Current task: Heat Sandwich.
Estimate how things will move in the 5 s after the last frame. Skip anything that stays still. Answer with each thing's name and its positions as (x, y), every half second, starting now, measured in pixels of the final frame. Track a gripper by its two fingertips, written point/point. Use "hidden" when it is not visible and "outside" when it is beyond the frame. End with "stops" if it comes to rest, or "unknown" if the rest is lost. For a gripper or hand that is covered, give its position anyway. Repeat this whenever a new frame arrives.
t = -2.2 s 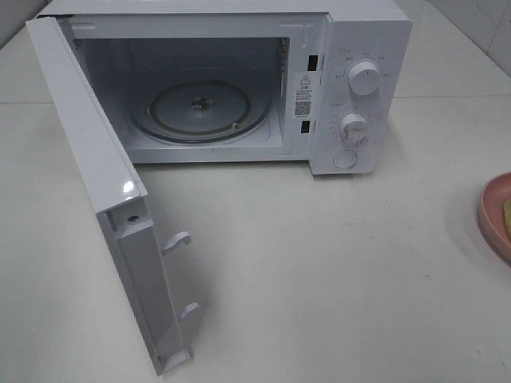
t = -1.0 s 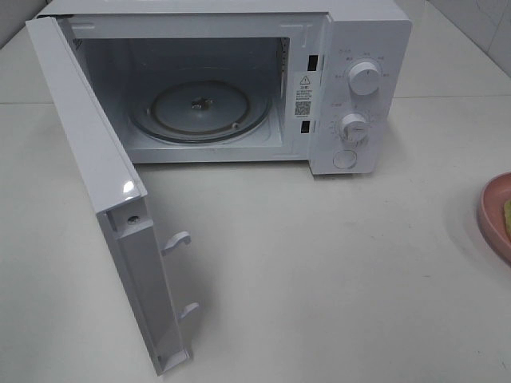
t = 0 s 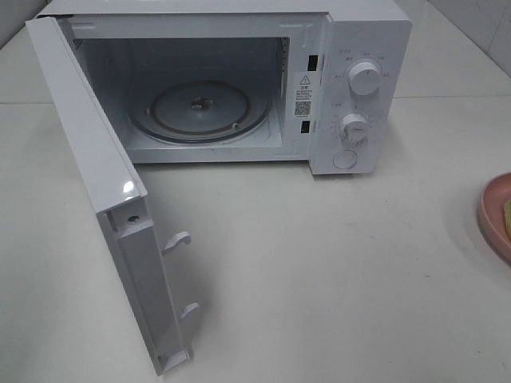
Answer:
white microwave door: (105, 182) (105, 182) (105, 182) (105, 182) (105, 182) (123, 173) (161, 150) (176, 126) (189, 106) (190, 103) (190, 100)
black robot gripper: outside outside outside outside outside (56, 176)/(51, 127) (126, 172)/(117, 128) (196, 150)/(180, 108) (259, 129)/(237, 90) (295, 114)/(272, 79) (319, 107)/(295, 75)

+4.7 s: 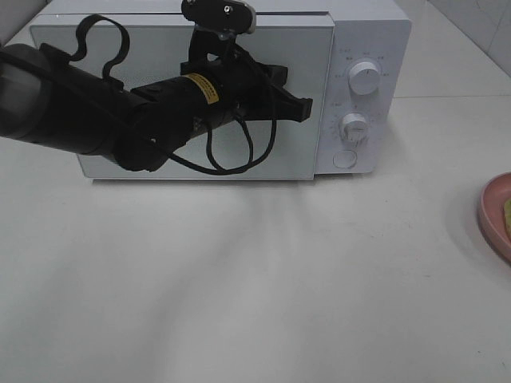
black robot gripper: (310, 109)/(286, 75) (323, 105)/(298, 73) (327, 103)/(302, 72) (306, 105)/(281, 77) (270, 115)/(245, 91) (234, 152)/(213, 128) (208, 188)/(197, 160) (77, 177)/(61, 132) outside outside outside

